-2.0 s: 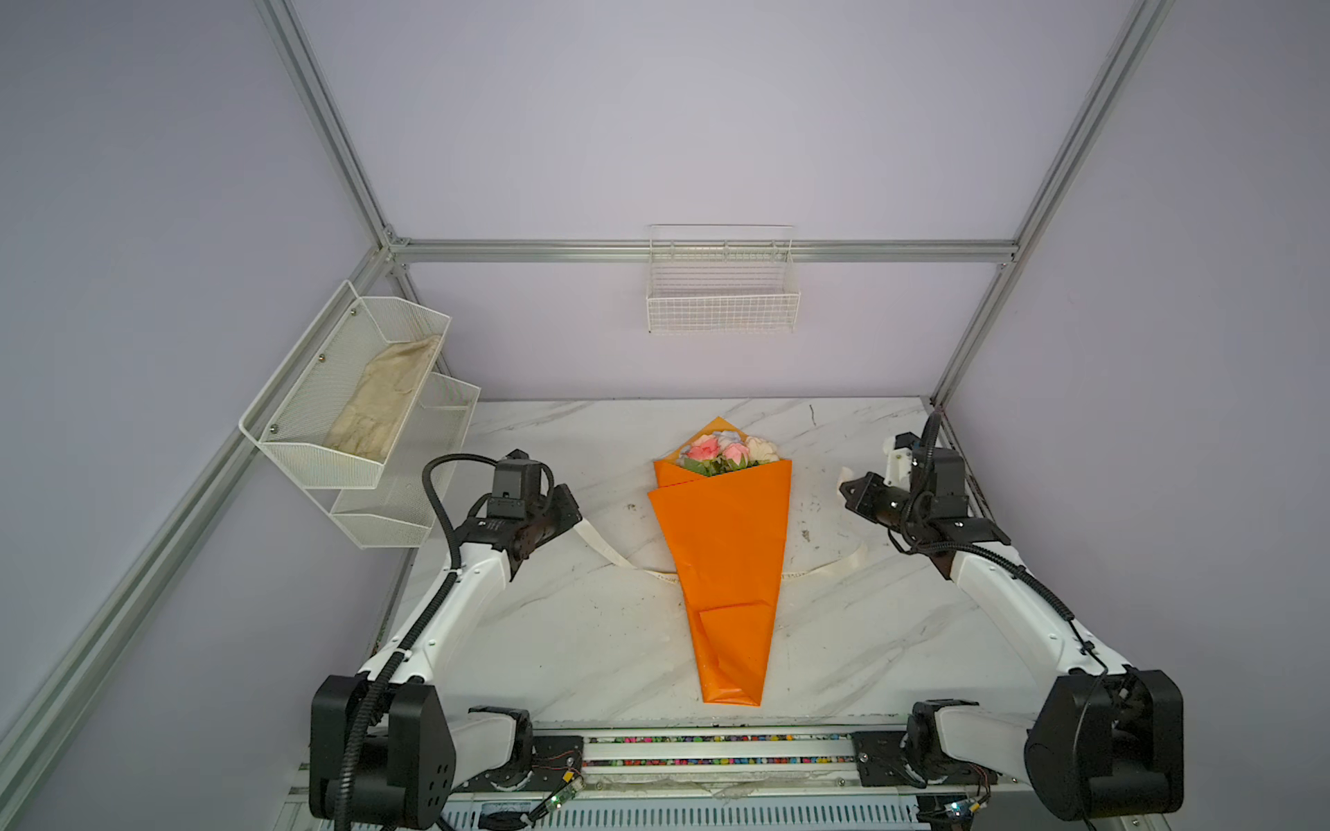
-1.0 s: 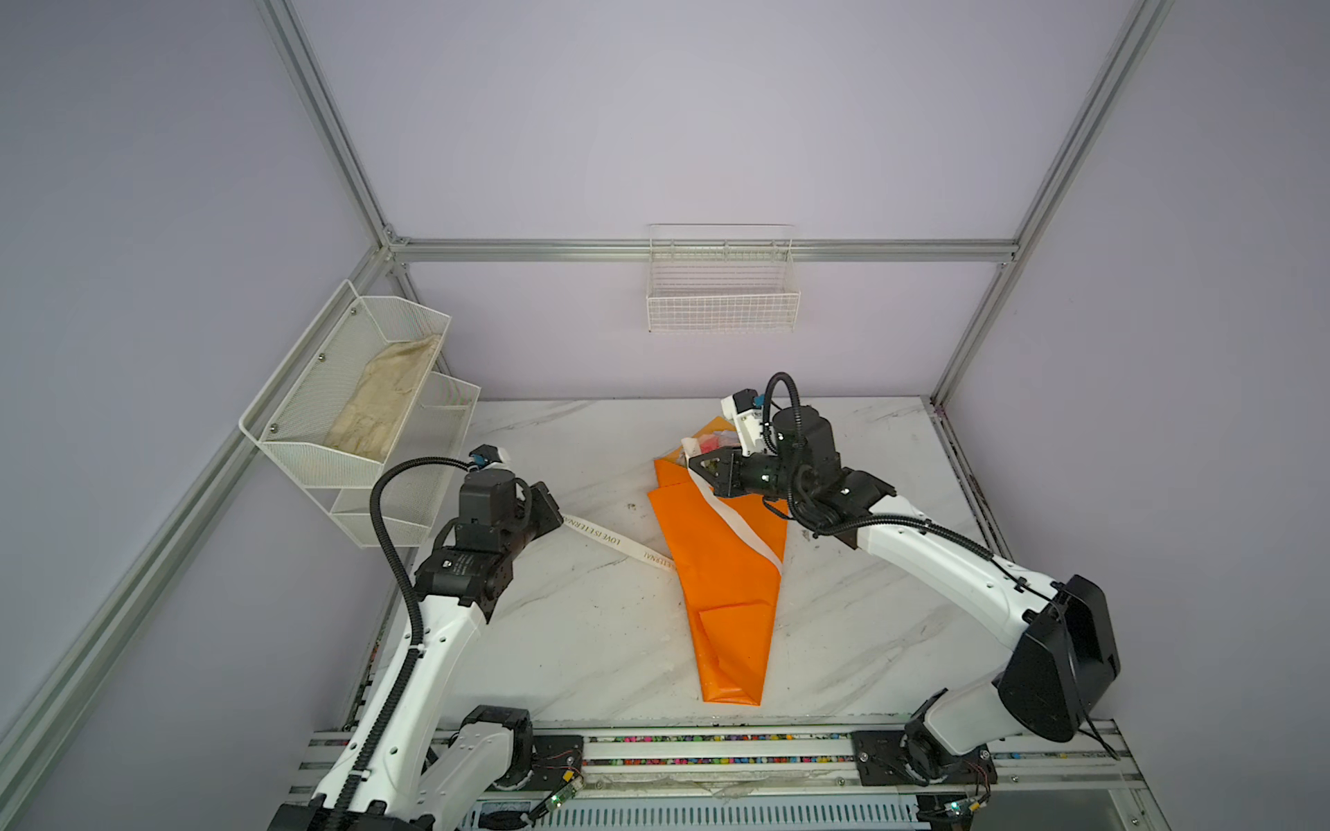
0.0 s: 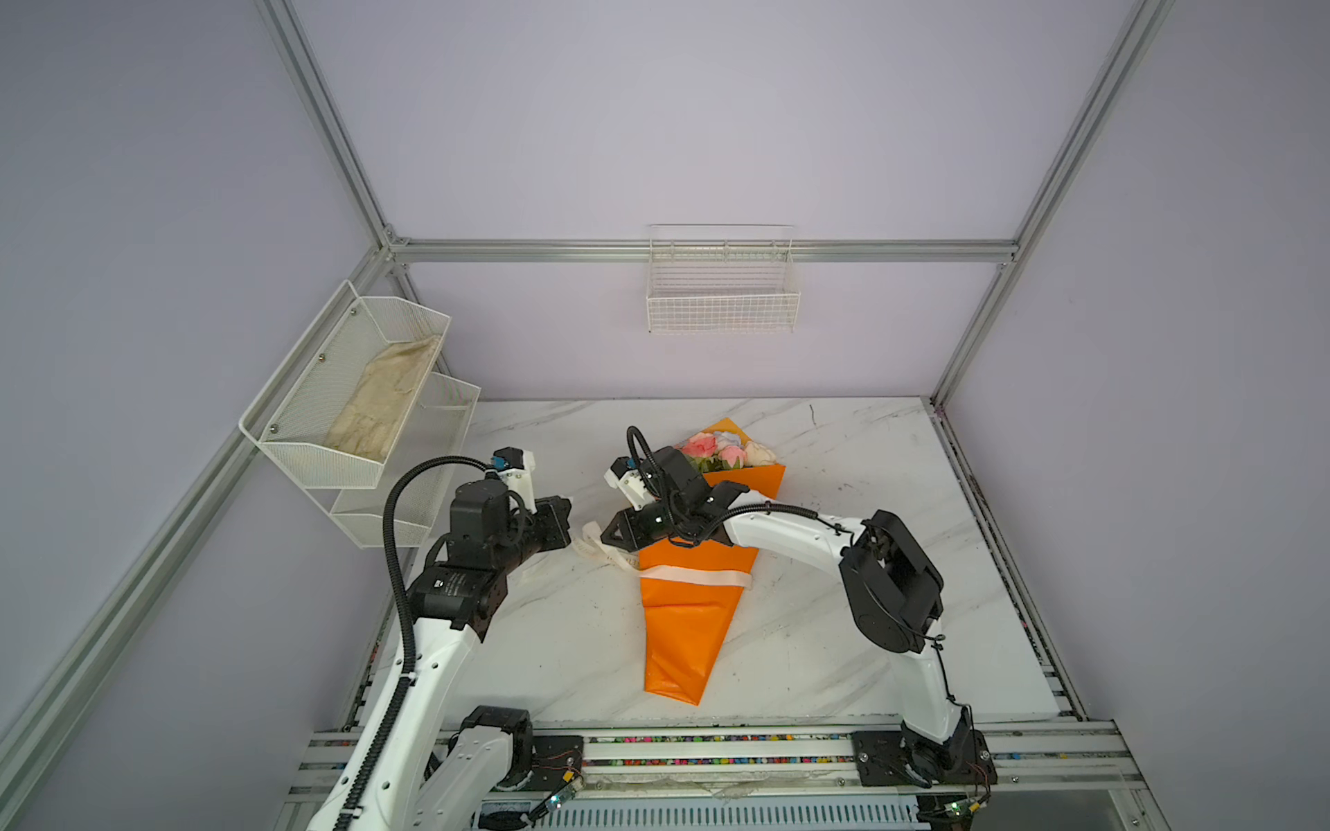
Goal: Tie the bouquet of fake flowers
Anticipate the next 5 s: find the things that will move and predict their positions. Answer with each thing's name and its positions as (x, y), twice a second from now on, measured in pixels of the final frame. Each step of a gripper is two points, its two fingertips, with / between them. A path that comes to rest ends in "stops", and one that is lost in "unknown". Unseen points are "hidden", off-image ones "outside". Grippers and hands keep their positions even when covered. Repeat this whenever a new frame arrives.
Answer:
cream ribbon: (661, 571) (652, 570) (647, 573) (658, 578) (668, 578) (676, 577) (687, 574) (702, 569) (717, 564) stops
robot's left gripper: (569, 504)/(570, 504) (594, 512)/(595, 512) (593, 512)/(593, 512) (602, 513)/(602, 513) (621, 514)/(622, 514) (628, 517)/(629, 517) (630, 518)/(631, 518) (614, 517)/(641, 519) (664, 535)/(682, 547) (692, 568)/(705, 593) (688, 562)/(700, 587)
robot's right gripper: (600, 540)/(605, 538) (647, 539)/(655, 535) (617, 628)/(620, 627) (655, 636)/(658, 634) (652, 553)/(668, 546) (638, 547)/(653, 527) (618, 522)/(622, 517) (687, 471)/(687, 471) (756, 472)/(756, 472) (772, 480)/(772, 480) (772, 488)/(772, 488)

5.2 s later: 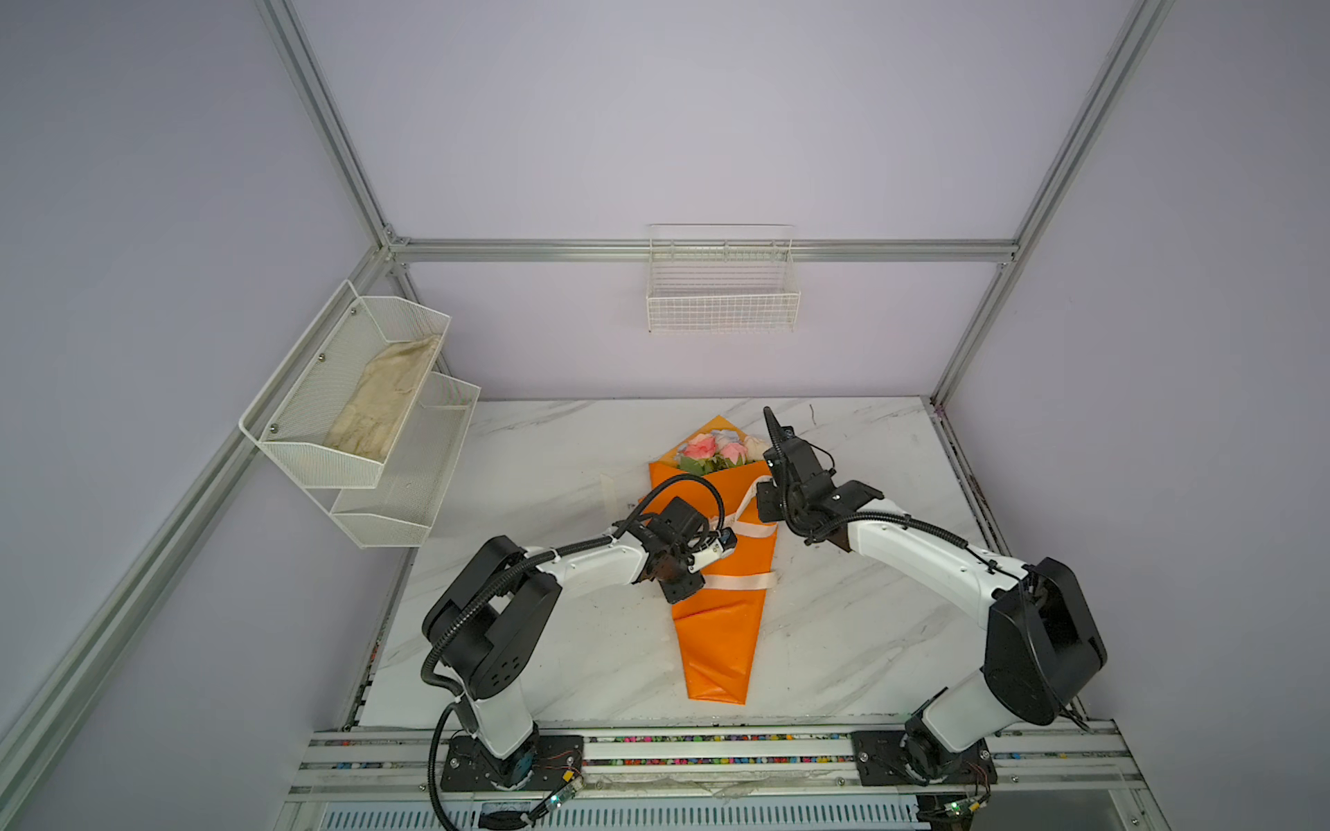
cream ribbon: (725, 563) (725, 561) (723, 566) (720, 571) (717, 575) (713, 580) (709, 585) (706, 587) (701, 586) (694, 583) (690, 582)
robot's left gripper: (687, 569)/(696, 588) (694, 573)/(695, 574) (707, 539)/(708, 539) (704, 533)/(704, 533) (701, 536)/(702, 537) (699, 544)/(700, 545) (696, 552)/(697, 553) (693, 554)/(694, 555) (683, 545)/(698, 554) (616, 520)/(648, 521) (601, 552)/(634, 544)
robot's right gripper: (773, 490)/(773, 490) (770, 492)/(770, 492) (723, 526)/(723, 526) (711, 568)/(718, 566) (745, 530)/(757, 527) (710, 595)/(726, 595) (712, 565)/(732, 572) (711, 575)/(726, 578) (720, 574)/(720, 574) (713, 573)/(725, 575) (701, 577)/(720, 581)

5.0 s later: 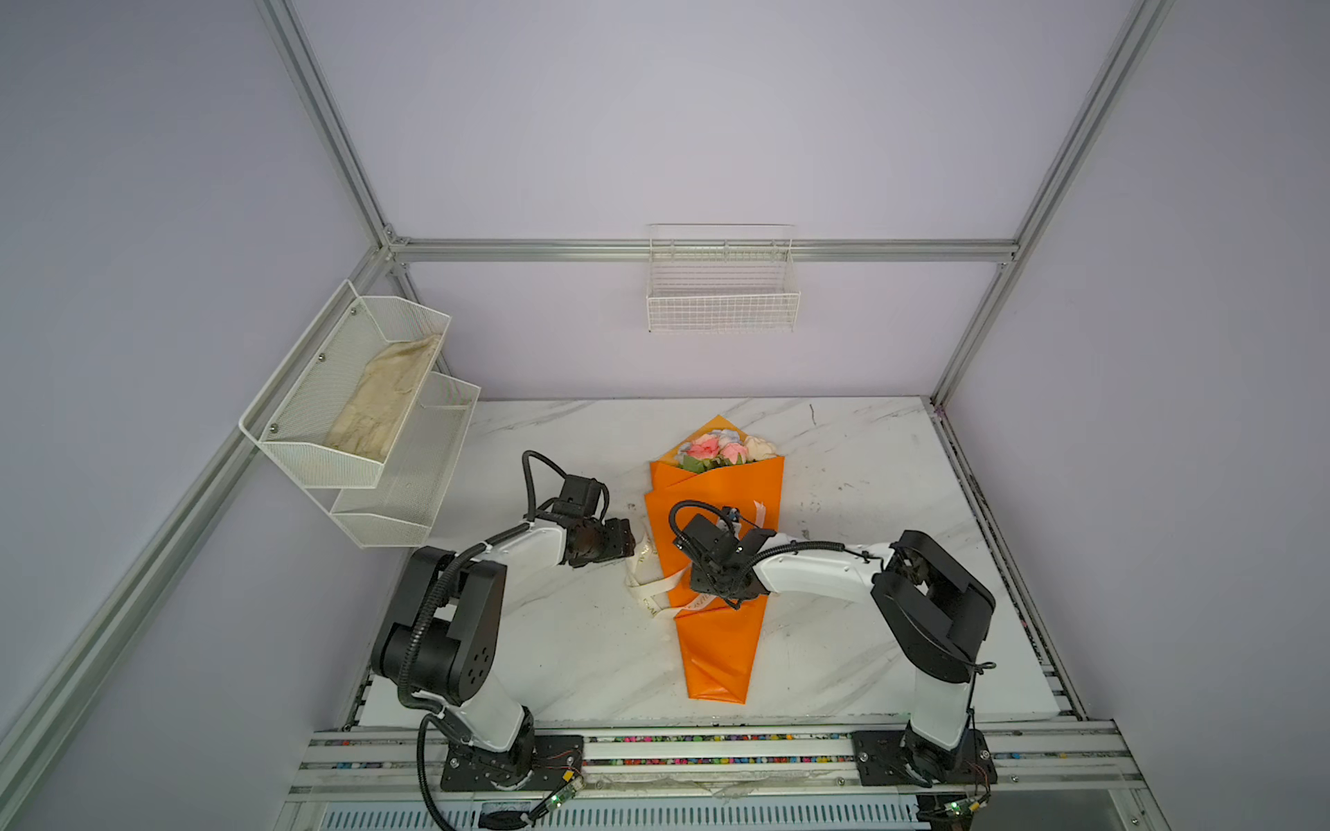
robot's left gripper: (601, 552)/(634, 544) (615, 543)/(646, 534) (618, 543)/(644, 535) (619, 526)/(644, 518) (621, 520)/(623, 520) (596, 538)/(611, 535) (636, 547)/(651, 544) (638, 545)/(652, 543) (648, 542)/(649, 542) (628, 549)/(632, 549) (633, 555)/(642, 552)
robot's right gripper: (701, 577)/(720, 581) (711, 578)/(712, 578) (710, 577)/(710, 577) (710, 580)/(710, 580) (711, 578)/(711, 578) (714, 576)/(714, 576) (715, 577)/(715, 577) (716, 577)/(716, 577) (717, 578)/(718, 578) (733, 575)/(733, 575) (733, 575)/(733, 575)

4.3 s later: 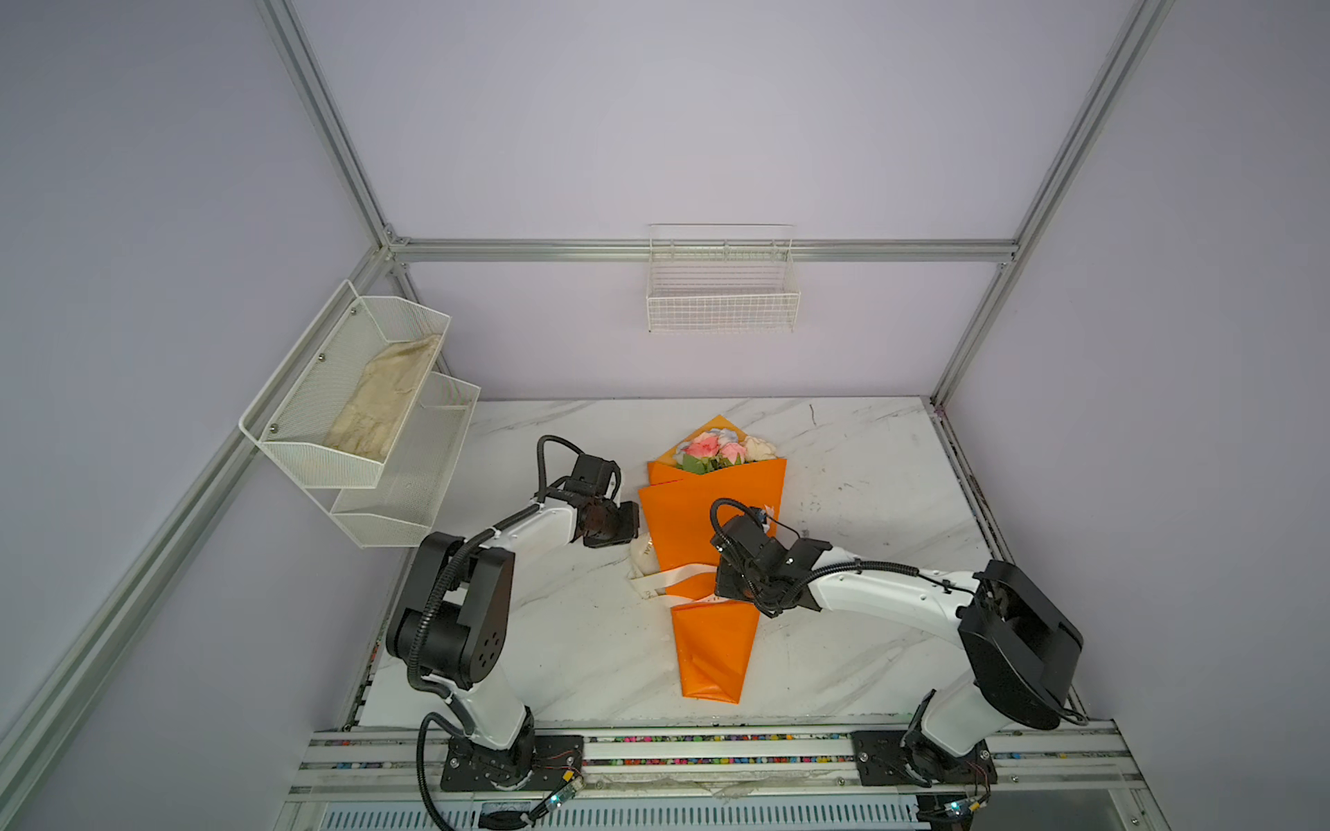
robot's left gripper: (636, 533)/(636, 532) (631, 547)/(643, 544) (634, 552)/(634, 552) (607, 550)/(608, 550) (609, 558)/(625, 555) (639, 555)/(653, 553) (655, 549)/(664, 548) (654, 519)/(655, 519) (647, 524)/(648, 524) (636, 533)/(637, 533) (604, 528)/(605, 528)
robot's right gripper: (730, 579)/(730, 579) (733, 575)/(733, 575) (733, 575)/(733, 575) (734, 581)/(734, 581) (733, 584)/(733, 584) (733, 583)/(733, 583) (733, 584)/(733, 584) (735, 582)/(735, 582) (734, 592)/(734, 592) (802, 538)/(802, 538) (765, 518)/(765, 518)

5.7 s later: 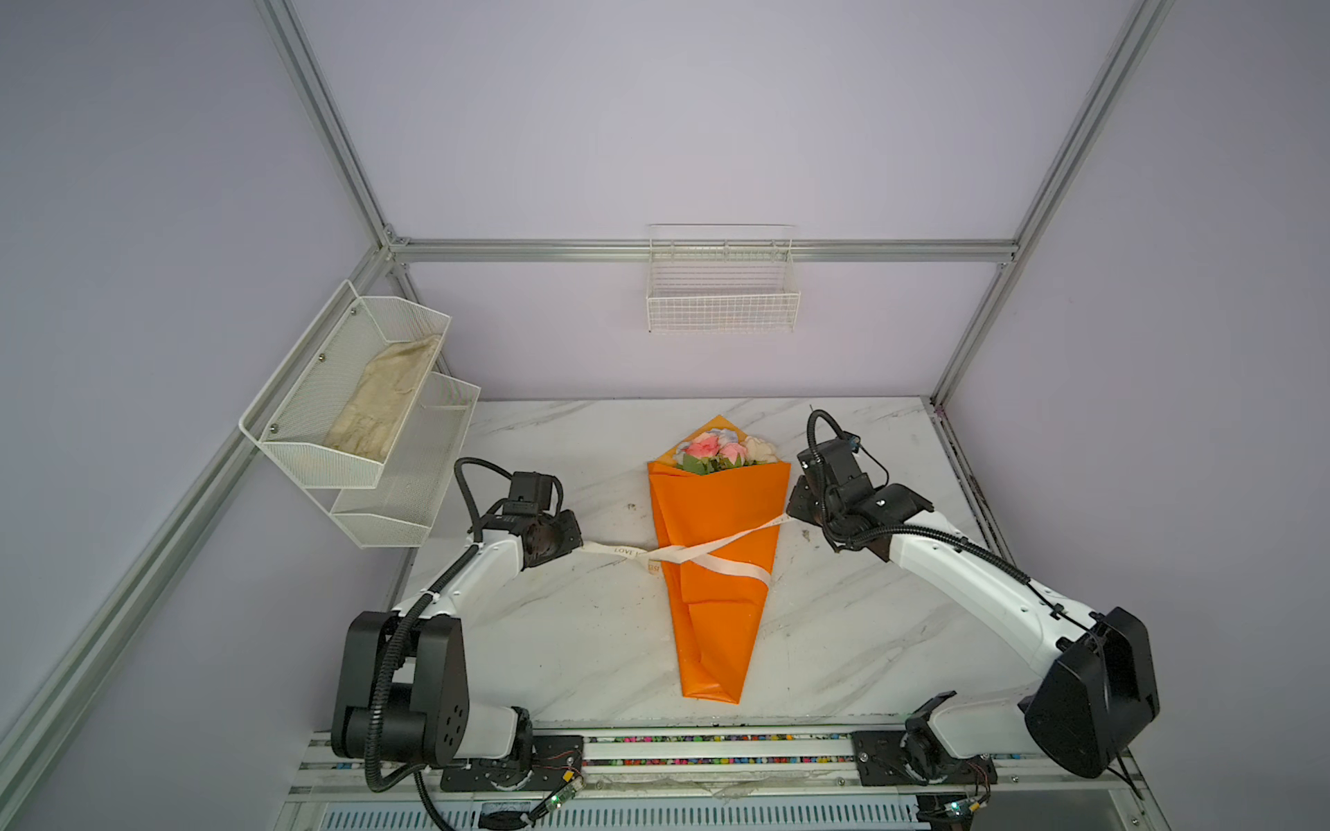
cream ribbon: (696, 555) (696, 561) (696, 567) (696, 571) (696, 570) (697, 567) (703, 567) (715, 567) (725, 567) (734, 567) (741, 567)
robot's left gripper: (567, 540)/(568, 540) (555, 550)/(556, 550) (573, 552)/(573, 551) (577, 547)/(578, 547) (583, 549)/(584, 548) (558, 552)/(559, 551) (534, 569)/(535, 569) (522, 575)/(523, 575) (510, 580)/(511, 580) (496, 590)/(497, 590) (492, 594)/(493, 593)
robot's right gripper: (808, 497)/(808, 497) (844, 542)/(844, 542) (801, 551)/(819, 562) (794, 579)/(810, 596) (787, 584)/(792, 593) (812, 539)/(812, 540) (841, 550)/(842, 550) (900, 546)/(900, 546) (943, 535)/(943, 536) (974, 535)/(974, 535) (994, 522)/(995, 522)

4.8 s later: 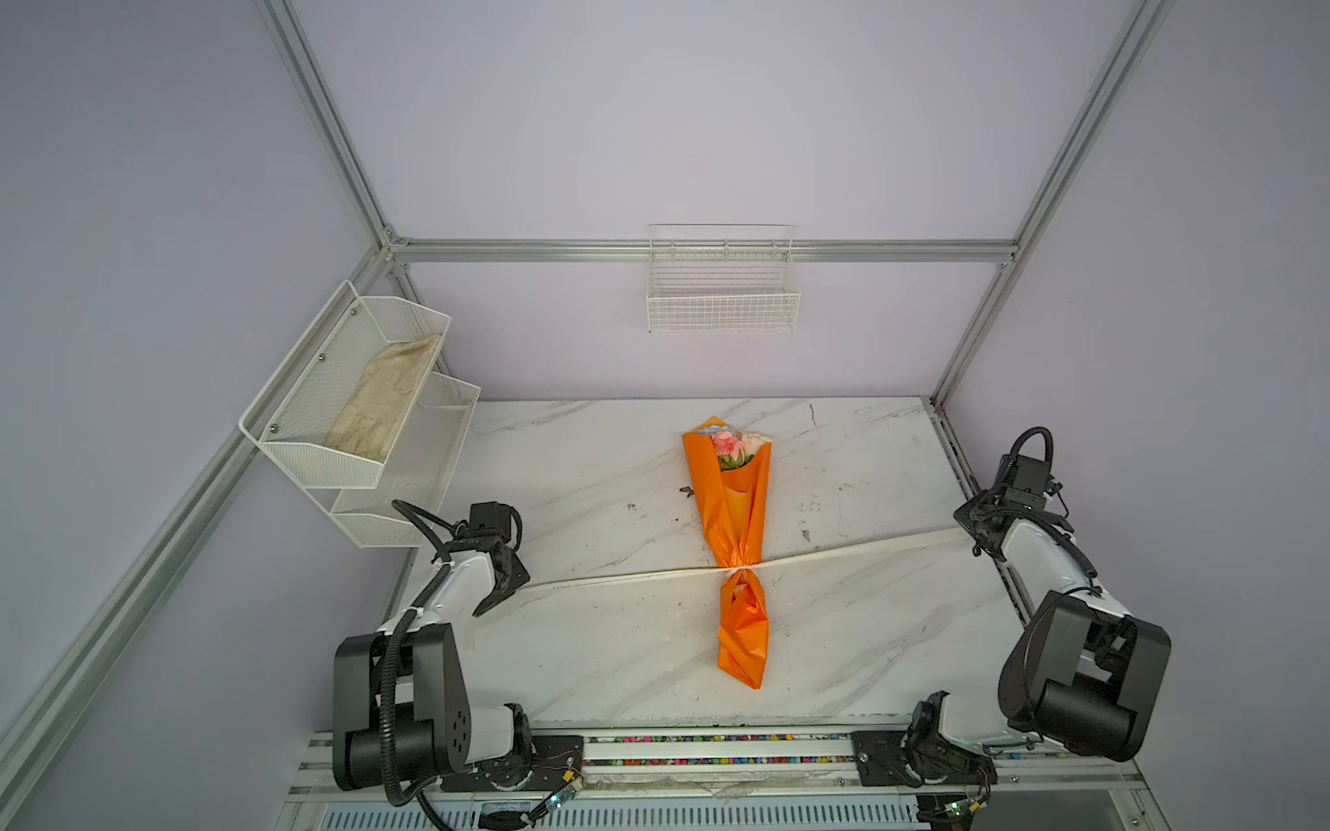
robot's left gripper: (493, 593)/(494, 592) (489, 597)/(489, 596) (484, 597)/(485, 596) (504, 553)/(534, 537) (614, 556)/(638, 574) (591, 579)/(609, 603) (596, 597)/(598, 600) (617, 574)/(618, 575) (665, 540)/(665, 541) (706, 539)/(706, 540) (703, 555)/(703, 556)
robot's right gripper: (986, 526)/(986, 526) (1006, 524)/(1007, 524) (1009, 523)/(1009, 523) (935, 494)/(953, 509) (869, 516)/(889, 536) (848, 528)/(867, 548) (870, 540)/(894, 561) (885, 535)/(911, 556) (889, 522)/(906, 535) (903, 481)/(903, 481) (738, 423)/(738, 423)

